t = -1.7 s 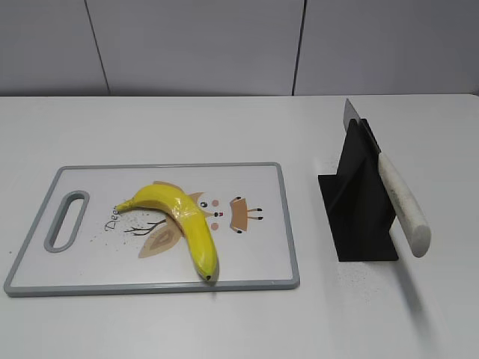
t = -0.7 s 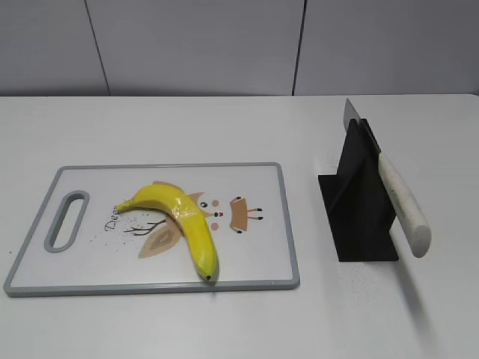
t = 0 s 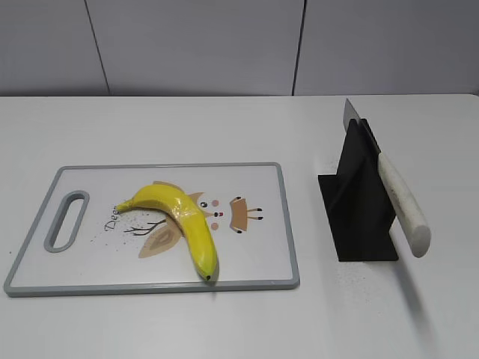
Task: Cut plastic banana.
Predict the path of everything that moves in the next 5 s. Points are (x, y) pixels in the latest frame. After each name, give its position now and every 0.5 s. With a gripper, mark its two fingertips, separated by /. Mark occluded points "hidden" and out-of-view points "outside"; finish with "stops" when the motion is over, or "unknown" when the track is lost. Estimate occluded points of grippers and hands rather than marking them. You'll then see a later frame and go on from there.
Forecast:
knife with white handle: (384, 175) (384, 175) (384, 175) (384, 175) (384, 175) (386, 174) (390, 172) (390, 113) (371, 62) (290, 90) (208, 122)
robot's left gripper: outside outside outside outside outside outside outside outside outside outside (56, 93)/(58, 148)
robot's right gripper: outside outside outside (434, 211)/outside (383, 202)/(438, 194) (380, 238)/(419, 232) (394, 227)/(410, 227) (421, 161)/(439, 161) (398, 98)/(412, 92) (325, 116)/(329, 106) (283, 127)/(281, 116)

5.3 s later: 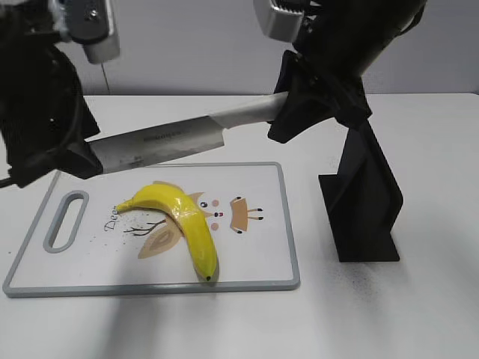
knife with white handle: (203, 132) (203, 140) (207, 188) (206, 196) (204, 147) (219, 142) (234, 137) (264, 102) (295, 91) (378, 98) (403, 120)
robot's left gripper: (98, 130)/(96, 176) (117, 166)/(117, 167) (148, 213)/(148, 214) (153, 227)/(153, 228) (134, 176)/(134, 176) (139, 157)/(140, 196) (110, 91)/(134, 126) outside/(30, 121) outside outside outside
robot's right gripper: (275, 135)/(272, 125) (269, 147)/(267, 137) (277, 195)/(275, 186) (276, 204)/(274, 195) (276, 160)/(274, 150) (276, 155)/(274, 145) (287, 148)/(289, 140) (289, 124)/(298, 120) (305, 120)/(317, 119) (378, 130)/(394, 131) (412, 148)/(429, 149)

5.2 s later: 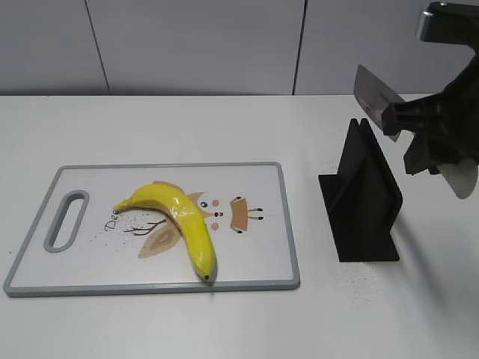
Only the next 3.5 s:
knife with white handle: (414, 130) (401, 146) (388, 166) (385, 175) stops
robot's right gripper: (414, 165)/(431, 166) (405, 173)/(421, 174) (386, 203)/(402, 205) (371, 210)/(435, 214) (474, 208)/outside outside outside outside

